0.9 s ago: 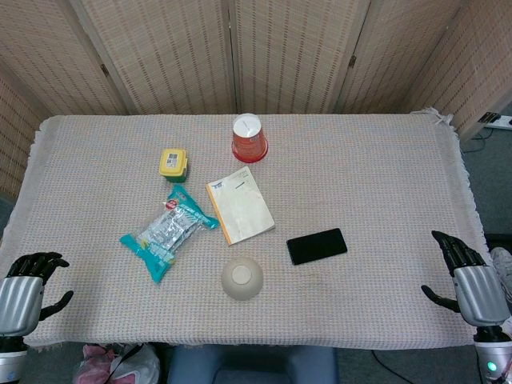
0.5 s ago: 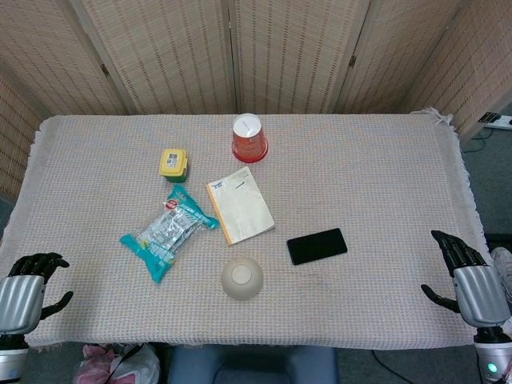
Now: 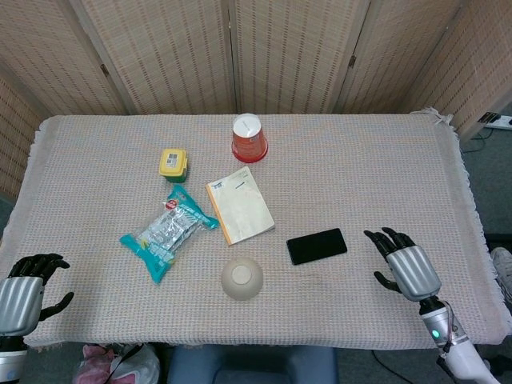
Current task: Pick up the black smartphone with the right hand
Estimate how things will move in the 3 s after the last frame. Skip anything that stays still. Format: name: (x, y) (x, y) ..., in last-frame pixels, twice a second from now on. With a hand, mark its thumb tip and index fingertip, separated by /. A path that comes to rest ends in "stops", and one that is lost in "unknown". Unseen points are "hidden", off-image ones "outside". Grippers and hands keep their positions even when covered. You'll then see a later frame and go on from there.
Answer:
black smartphone with teal back: (317, 246) (317, 246) (317, 246) (316, 246) (314, 244) (307, 246) (303, 234)
left robot hand: (73, 294)/(69, 266) (63, 297)/(58, 270) (61, 297)/(56, 270) (59, 298)/(54, 270) (58, 298)/(53, 271) (56, 298)/(51, 271) (54, 299)/(48, 271)
right robot hand: (375, 273)/(365, 232) (334, 264)/(319, 232) (329, 261)/(315, 232) (326, 257)/(312, 233) (322, 253)/(309, 232) (315, 251)/(304, 235) (312, 235)/(296, 210)

